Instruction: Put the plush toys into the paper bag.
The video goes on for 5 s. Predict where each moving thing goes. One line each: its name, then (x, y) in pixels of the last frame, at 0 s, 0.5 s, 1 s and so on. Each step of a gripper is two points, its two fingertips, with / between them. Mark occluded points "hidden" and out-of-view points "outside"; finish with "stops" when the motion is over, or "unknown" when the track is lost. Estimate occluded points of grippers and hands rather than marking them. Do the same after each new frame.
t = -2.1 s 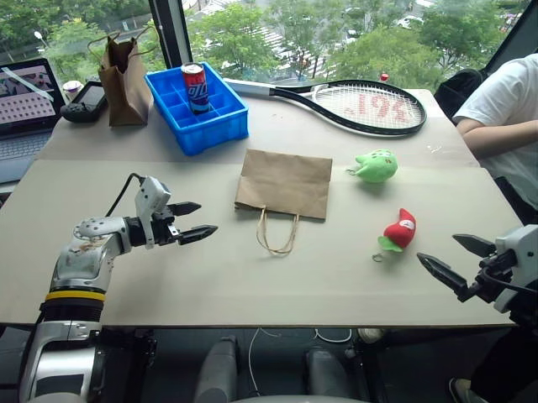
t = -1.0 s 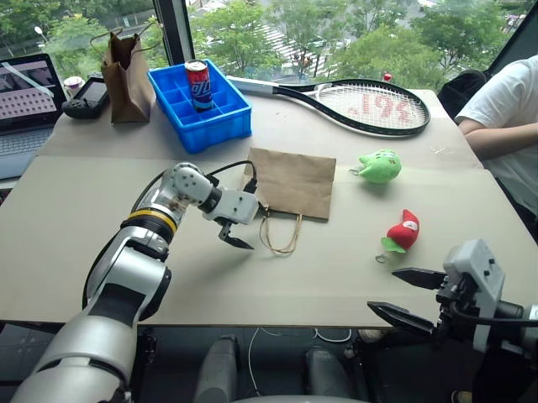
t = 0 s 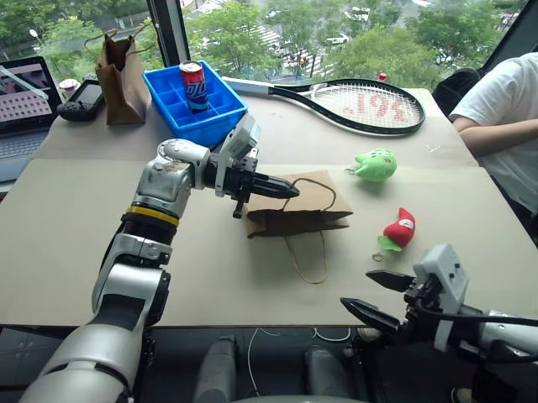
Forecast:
brown paper bag: (296, 205) (300, 215) (296, 210) (288, 199) (287, 194) (289, 193) (292, 192) (297, 185) (300, 191) (301, 200) (292, 196)
red chili plush toy: (399, 231) (399, 231) (397, 230) (393, 229) (393, 228) (398, 228) (403, 228) (382, 228) (343, 232) (308, 237) (292, 213)
left gripper: (298, 191)/(298, 194) (312, 203)/(312, 207) (307, 177)/(307, 181) (293, 126)/(293, 130) (288, 116)/(288, 120) (292, 138)/(292, 142) (296, 161)/(295, 165) (311, 152)/(310, 156) (320, 167)/(319, 171) (326, 187)/(326, 191) (331, 165)/(330, 168)
right gripper: (366, 274)/(340, 300) (328, 248)/(321, 255) (312, 238)/(309, 242) (299, 231)/(296, 235) (313, 228)/(307, 233) (356, 228)/(346, 234) (400, 228)/(384, 236) (383, 238)/(379, 242) (345, 239)/(342, 245) (307, 237)/(304, 242) (284, 210)/(280, 216)

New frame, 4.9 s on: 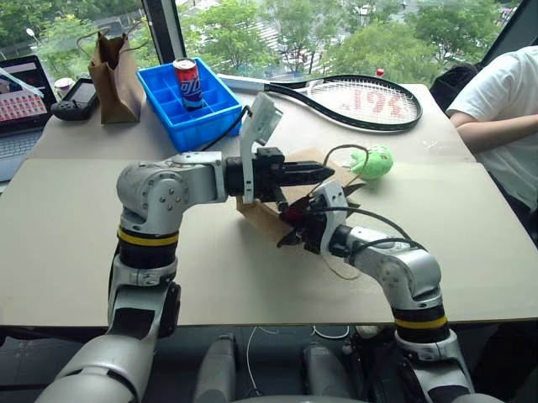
brown paper bag: (296, 197) (277, 193) (275, 196) (270, 198) (269, 196) (268, 196) (273, 194) (276, 195) (265, 202) stops
red chili plush toy: (295, 217) (278, 199) (278, 206) (276, 212) (274, 209) (272, 210) (277, 209) (286, 208) hidden hidden hidden
green plush toy: (372, 163) (372, 163) (369, 162) (363, 160) (372, 164) (342, 186) (353, 187) (330, 194) hidden (288, 205) (288, 201)
left gripper: (334, 170)/(333, 174) (319, 142)/(319, 146) (312, 150)/(312, 154) (303, 155)/(303, 159) (289, 149)/(289, 152) (296, 151)/(296, 154) (305, 153)/(305, 156) (319, 149)/(319, 153) (316, 150)/(316, 153) (304, 142)/(304, 145) (304, 137)/(304, 141)
right gripper: (286, 213)/(282, 217) (278, 199)/(272, 211) (353, 175)/(331, 188) (393, 144)/(371, 159) (376, 159)/(361, 170) (346, 182)/(340, 193) (359, 185)/(355, 198) (341, 194)/(337, 206) (299, 199)/(295, 209) (305, 208)/(297, 224) (324, 234)/(321, 238)

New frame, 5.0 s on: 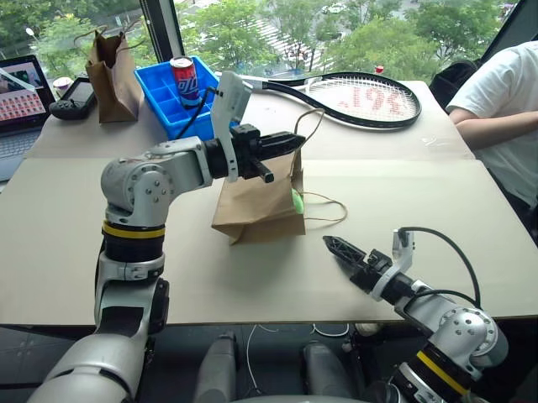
brown paper bag: (262, 199) (261, 196) (277, 201) (294, 188) (306, 186) (304, 184) (302, 184) (301, 184) (298, 181) (309, 185) (312, 198)
green plush toy: (288, 201) (286, 196) (301, 194) (304, 177) (305, 176) (304, 175) (304, 179) (304, 179) hidden hidden hidden
left gripper: (304, 137)/(304, 140) (297, 130)/(297, 134) (304, 124)/(304, 128) (292, 125)/(292, 128) (281, 119)/(281, 122) (271, 126)/(275, 134) (233, 149)/(253, 169) (274, 174)/(295, 201) (280, 175)/(300, 198) (284, 184)/(286, 189) (276, 184)/(277, 188)
right gripper: (325, 236)/(323, 238) (333, 210)/(341, 230) (319, 192)/(318, 197) (325, 135)/(323, 139) (298, 136)/(295, 139) (321, 139)/(314, 147) (386, 167)/(366, 187) (325, 187)/(324, 189) (290, 193)/(288, 196) (287, 203)/(285, 206) (337, 221)/(336, 223)

